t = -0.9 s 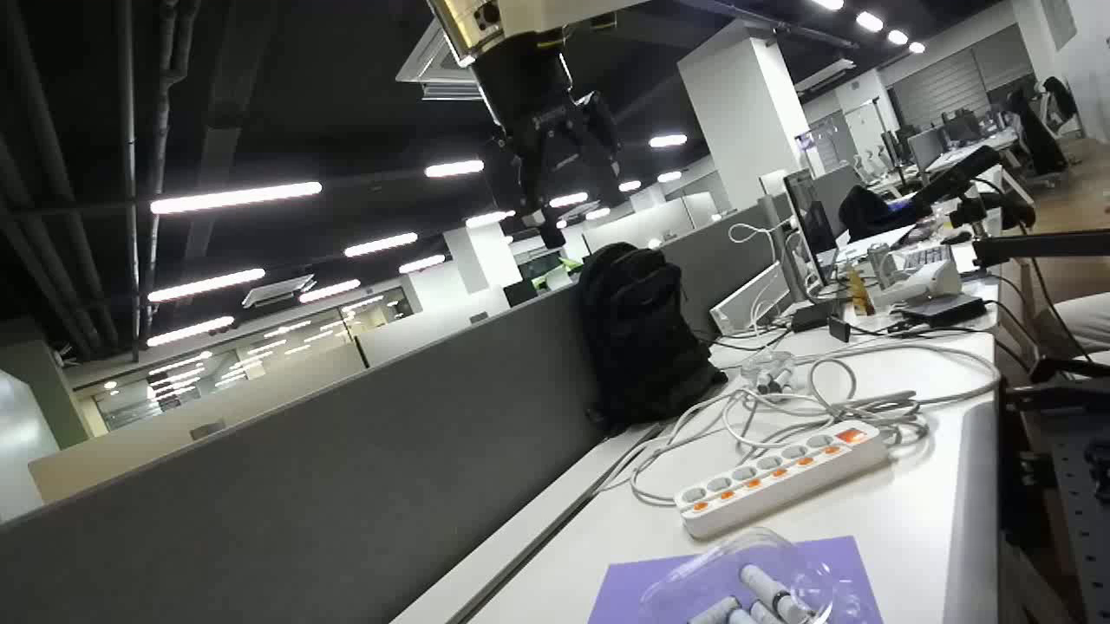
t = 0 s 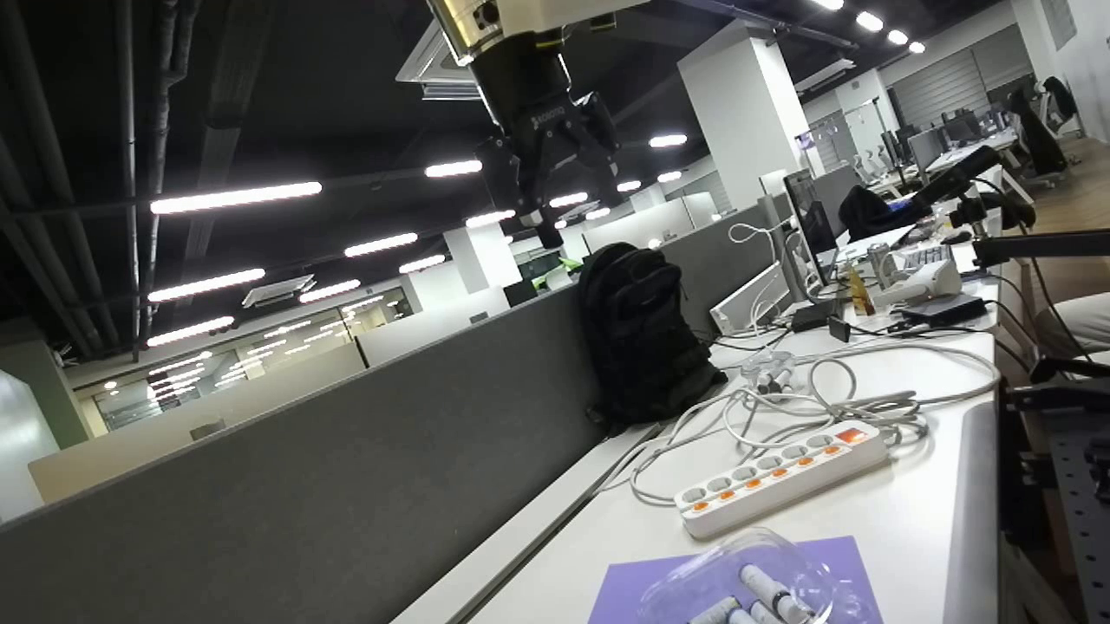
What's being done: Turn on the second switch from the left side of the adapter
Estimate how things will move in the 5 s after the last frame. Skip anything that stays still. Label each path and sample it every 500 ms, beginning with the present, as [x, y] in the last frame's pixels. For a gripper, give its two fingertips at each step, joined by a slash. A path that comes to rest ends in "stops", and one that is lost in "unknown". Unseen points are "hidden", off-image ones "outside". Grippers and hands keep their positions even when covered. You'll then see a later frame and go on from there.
black robot gripper: [553, 246]/[616, 182] [541, 278]/[608, 240] [573, 329]/[644, 291] [605, 370]/[674, 333] [621, 398]/[690, 362] [641, 421]/[691, 396] [673, 445]/[691, 437] [702, 469]/[710, 465] [713, 476]/[720, 472] [718, 483]/[726, 480] [723, 493]/[731, 489]

